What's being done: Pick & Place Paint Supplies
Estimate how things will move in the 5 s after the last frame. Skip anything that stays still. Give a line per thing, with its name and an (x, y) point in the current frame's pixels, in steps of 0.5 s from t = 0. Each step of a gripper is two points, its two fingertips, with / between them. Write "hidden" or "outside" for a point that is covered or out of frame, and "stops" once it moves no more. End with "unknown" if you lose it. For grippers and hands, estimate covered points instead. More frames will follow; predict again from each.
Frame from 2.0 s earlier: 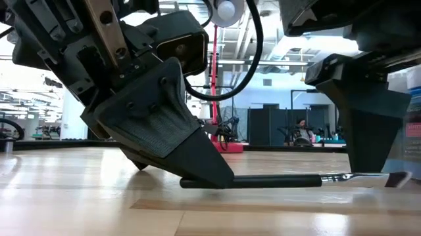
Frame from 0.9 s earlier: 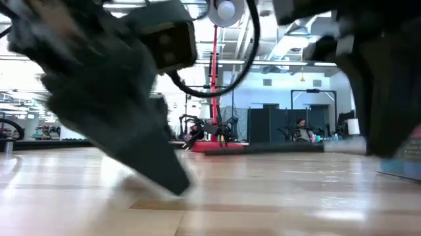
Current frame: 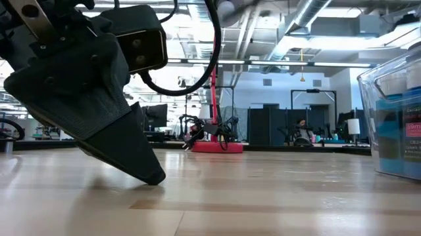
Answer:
robot's left gripper: (154, 198)/(149, 192) (155, 197)/(150, 190) (158, 193)/(151, 187) (161, 190)/(155, 184) (164, 188)/(158, 182) (164, 187)/(158, 181) (165, 185)/(158, 180) (164, 185)/(158, 180) (165, 185)/(158, 179) (171, 178)/(166, 172) (184, 164)/(183, 156)
robot's right gripper: outside outside outside outside outside outside outside outside outside (354, 9)/(359, 22) outside/(282, 8)

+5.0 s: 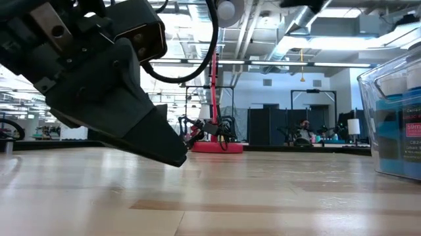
robot's left gripper: (184, 164)/(183, 156) (190, 156)/(192, 148) (203, 138)/(209, 124) (222, 101)/(229, 75) (225, 84)/(231, 52) (251, 71)/(261, 54) (246, 7)/outside (243, 17)/(251, 5) (244, 19)/(251, 8) (244, 20)/(251, 9) outside
robot's right gripper: outside/(282, 8) (261, 13)/(263, 22) outside/(257, 7) outside outside/(284, 8) (279, 27)/(279, 33) (300, 42)/(301, 47) (315, 39)/(311, 45) (331, 28)/(324, 36) (338, 27)/(328, 35) (331, 51)/(324, 59)

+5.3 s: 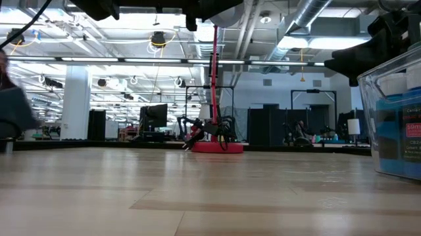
robot's left gripper: outside outside (150, 23)/(146, 13) (129, 36)/(124, 29) (130, 48)/(126, 42) (119, 41)/(112, 33) (116, 49)/(109, 42) (113, 59)/(104, 52) (109, 75)/(100, 69) (106, 90)/(97, 84) (107, 93)/(98, 87)

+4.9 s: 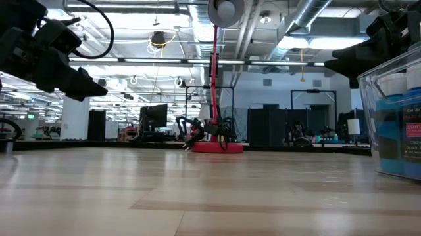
robot's left gripper: (107, 93)/(98, 88) (107, 92)/(98, 86) (108, 90)/(99, 84) (108, 89)/(99, 83) (108, 89)/(99, 83) (109, 88)/(100, 81) stops

